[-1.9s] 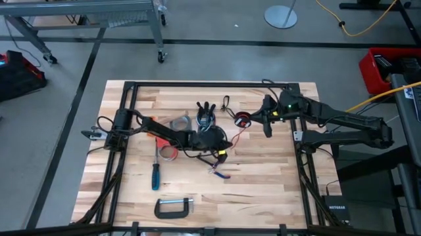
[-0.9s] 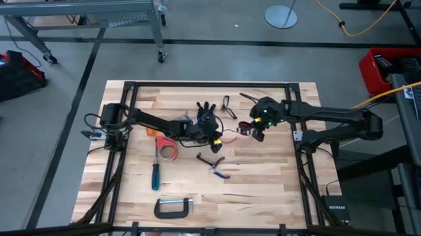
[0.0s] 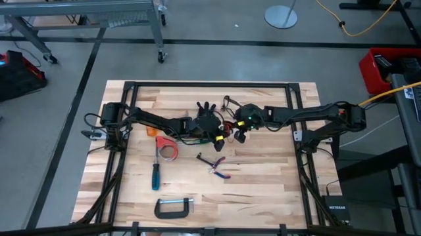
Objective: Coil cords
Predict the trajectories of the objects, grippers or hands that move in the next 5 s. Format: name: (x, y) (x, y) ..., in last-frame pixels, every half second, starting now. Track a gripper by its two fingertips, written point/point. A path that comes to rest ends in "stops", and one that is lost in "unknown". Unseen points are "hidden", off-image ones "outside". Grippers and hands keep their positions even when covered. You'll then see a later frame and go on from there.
spool of red wire: (227, 128) (220, 121) (216, 119) (219, 123) (222, 121) (225, 119) (226, 120) (232, 127) (237, 129) (234, 128) (224, 125)
robot's left gripper: (229, 134)/(229, 134) (230, 133)/(230, 133) (224, 129)/(224, 129) (222, 128)/(222, 128) (221, 129)/(224, 134) (221, 131)/(224, 136) (219, 134)/(222, 138) (216, 137)/(216, 137) (213, 130)/(213, 130) (216, 123)/(216, 123) (220, 122)/(220, 122)
robot's right gripper: (233, 125)/(233, 125) (226, 118)/(226, 118) (222, 118)/(222, 118) (224, 122)/(224, 122) (225, 121)/(225, 121) (229, 117)/(229, 117) (230, 117)/(230, 117) (236, 124)/(236, 124) (245, 129)/(245, 129) (240, 125)/(240, 125) (230, 126)/(230, 126)

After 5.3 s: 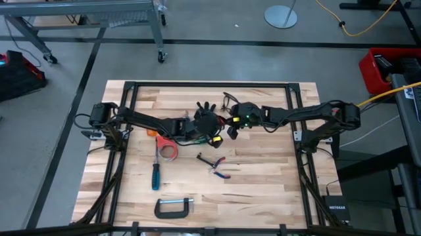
spool of red wire: (219, 123) (214, 115) (214, 116) (216, 116) (217, 117) (220, 116) (225, 115) (228, 113) stops
robot's left gripper: (222, 123)/(222, 123) (223, 125)/(223, 125) (219, 129)/(219, 129) (219, 128)/(220, 129) (219, 129)/(219, 130) (214, 138)/(214, 139) (216, 136)/(220, 141) (225, 139)/(228, 145) stops
robot's right gripper: (225, 122)/(225, 122) (218, 112)/(218, 112) (220, 115)/(220, 115) (222, 112)/(222, 112) (222, 113)/(222, 113) (224, 115)/(224, 115) (229, 114)/(229, 114) (234, 111)/(234, 111) stops

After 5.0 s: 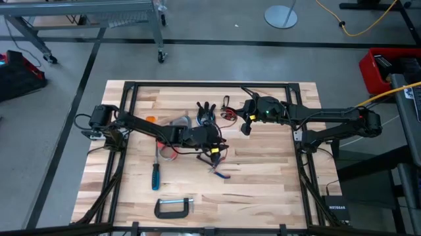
spool of red wire: (228, 114) (228, 118) (236, 125) (231, 123) (226, 122) (221, 122) (216, 122) (213, 122) (213, 123) (213, 125) (215, 130)
robot's left gripper: (227, 141)/(229, 146) (218, 143)/(218, 143) (214, 128)/(214, 128) (219, 128)/(219, 128) (224, 124)/(224, 124) (225, 128)/(225, 128) (225, 131)/(225, 131) (225, 132)/(225, 132) (224, 136)/(224, 136) stops
robot's right gripper: (234, 112)/(234, 112) (233, 116)/(233, 116) (240, 123)/(240, 123) (242, 117)/(242, 117) (230, 121)/(230, 121) (223, 123)/(223, 123) (217, 118)/(217, 118) (216, 123)/(216, 123) (216, 123)/(216, 123) (216, 123)/(216, 123) (220, 131)/(220, 131)

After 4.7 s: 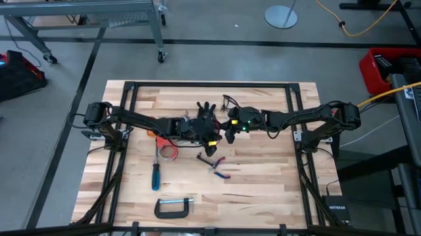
spool of red wire: (214, 127) (216, 133) (215, 129) (216, 133) (216, 137) (216, 132) (216, 125) (216, 117) (219, 109) stops
robot's left gripper: (222, 137)/(222, 137) (222, 135)/(222, 135) (226, 134)/(226, 134) (227, 140)/(227, 140) (227, 140)/(227, 140) (227, 140)/(227, 140) (227, 138)/(227, 138) (221, 134)/(221, 134) (218, 118)/(218, 118) (212, 121)/(212, 121) (205, 126)/(207, 131)
robot's right gripper: (218, 125)/(218, 125) (221, 132)/(221, 132) (220, 129)/(220, 129) (219, 132)/(219, 132) (219, 137)/(219, 137) (219, 131)/(219, 131) (220, 137)/(220, 137) (222, 119)/(222, 119) (225, 109)/(225, 109) stops

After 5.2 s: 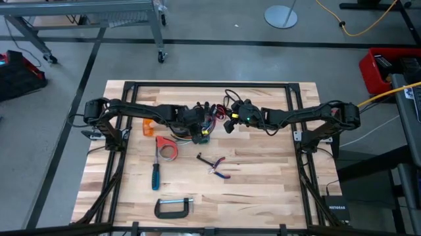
spool of red wire: (220, 112) (218, 113) (218, 117) (222, 113) (225, 113) (226, 118) (227, 122) (224, 121) (216, 112) (219, 105) (227, 114)
robot's left gripper: (199, 123)/(202, 128) (206, 128)/(208, 134) (206, 124)/(208, 129) (211, 121)/(214, 126) (215, 119)/(218, 124) (214, 122)/(214, 122) (211, 116)/(211, 116) (218, 117)/(218, 117) (220, 122)/(220, 122) (218, 124)/(218, 124) (216, 121)/(216, 121)
robot's right gripper: (225, 111)/(225, 111) (224, 112)/(224, 112) (222, 116)/(222, 116) (226, 112)/(226, 112) (231, 109)/(231, 109) (232, 112)/(232, 112) (240, 121)/(240, 121) (231, 120)/(231, 120) (221, 111)/(221, 111) (223, 102)/(223, 102) (233, 111)/(233, 111)

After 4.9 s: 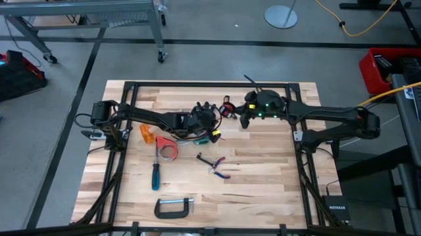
spool of red wire: (227, 110) (228, 123) (229, 125) (228, 127) (229, 127) (229, 128) (229, 128) (228, 124) (227, 118) stops
robot's left gripper: (217, 122)/(217, 122) (218, 119)/(218, 119) (217, 120)/(218, 121) (215, 121)/(216, 122) (215, 123)/(216, 125) (209, 136)/(210, 138) (212, 142)/(213, 144) (213, 138)/(215, 142) (221, 137)/(223, 143) stops
robot's right gripper: (233, 108)/(233, 108) (235, 124)/(235, 124) (234, 125)/(234, 125) (232, 125)/(232, 125) (232, 125)/(232, 125) (233, 127)/(233, 126) (233, 127)/(233, 126) (232, 121)/(232, 121) (233, 117)/(233, 117) (231, 116)/(231, 116) (230, 114)/(230, 114)

